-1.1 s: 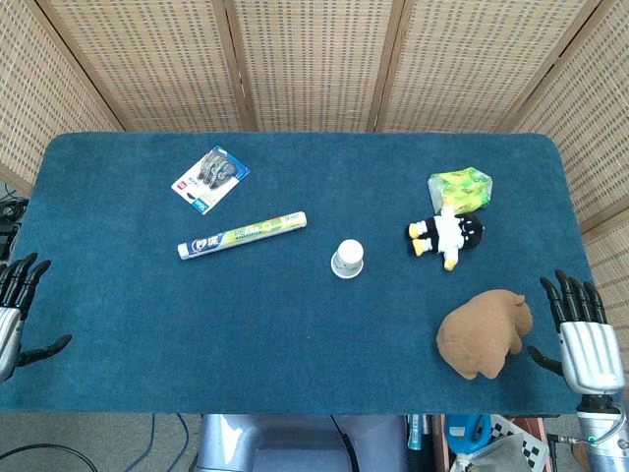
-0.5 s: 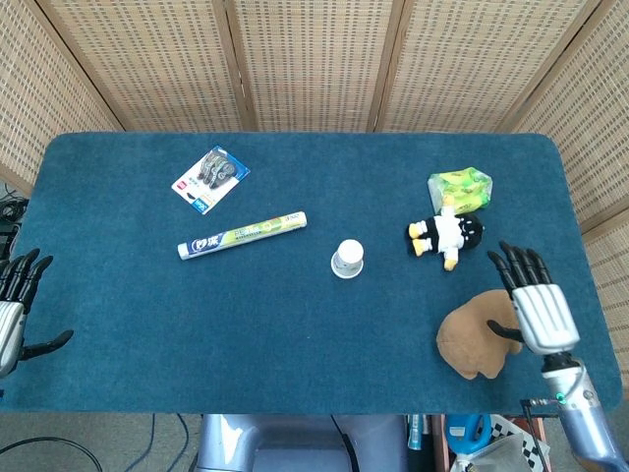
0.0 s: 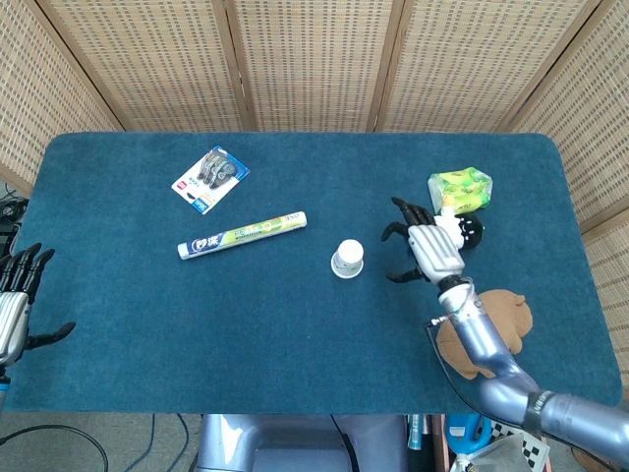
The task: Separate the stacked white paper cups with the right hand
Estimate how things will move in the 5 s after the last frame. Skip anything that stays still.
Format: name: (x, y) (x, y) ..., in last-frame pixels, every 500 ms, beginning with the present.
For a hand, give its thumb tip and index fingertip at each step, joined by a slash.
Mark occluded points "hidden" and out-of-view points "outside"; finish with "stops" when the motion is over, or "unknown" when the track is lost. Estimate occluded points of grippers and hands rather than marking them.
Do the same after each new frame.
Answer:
white paper cup: (348, 258) (348, 258) (348, 258) (348, 258) (348, 258) (343, 257) (334, 257) (330, 259) (335, 262) (347, 257) (371, 252)
white paper cup: (347, 260) (347, 260) (347, 260) (347, 260) (347, 260) (342, 259) (333, 258) (329, 261) (332, 269) stops
right robot hand: (387, 277)/(382, 239) (349, 269)/(347, 235) (347, 270)/(345, 227) (344, 269)/(343, 233) (345, 268)/(343, 239) (342, 267)/(340, 241) (335, 267)/(331, 240) (330, 270)/(327, 242) (335, 273)/(331, 245) (346, 267)/(343, 239) (371, 264)/(368, 234)

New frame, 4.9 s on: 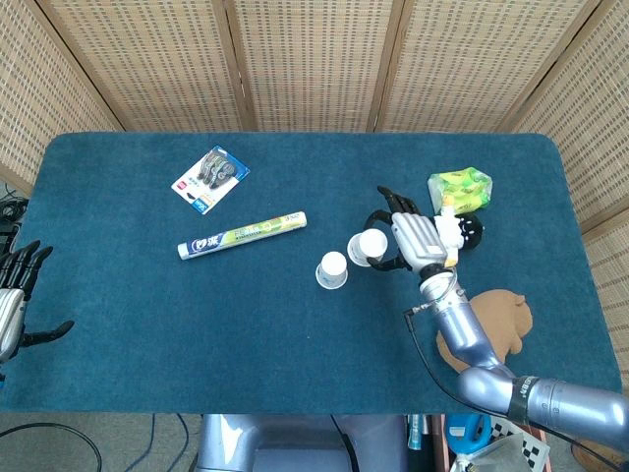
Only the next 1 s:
white paper cup: (368, 247) (386, 271) (386, 272)
right robot hand: (368, 260)/(365, 229) (384, 281)/(383, 254) (400, 297)/(390, 229)

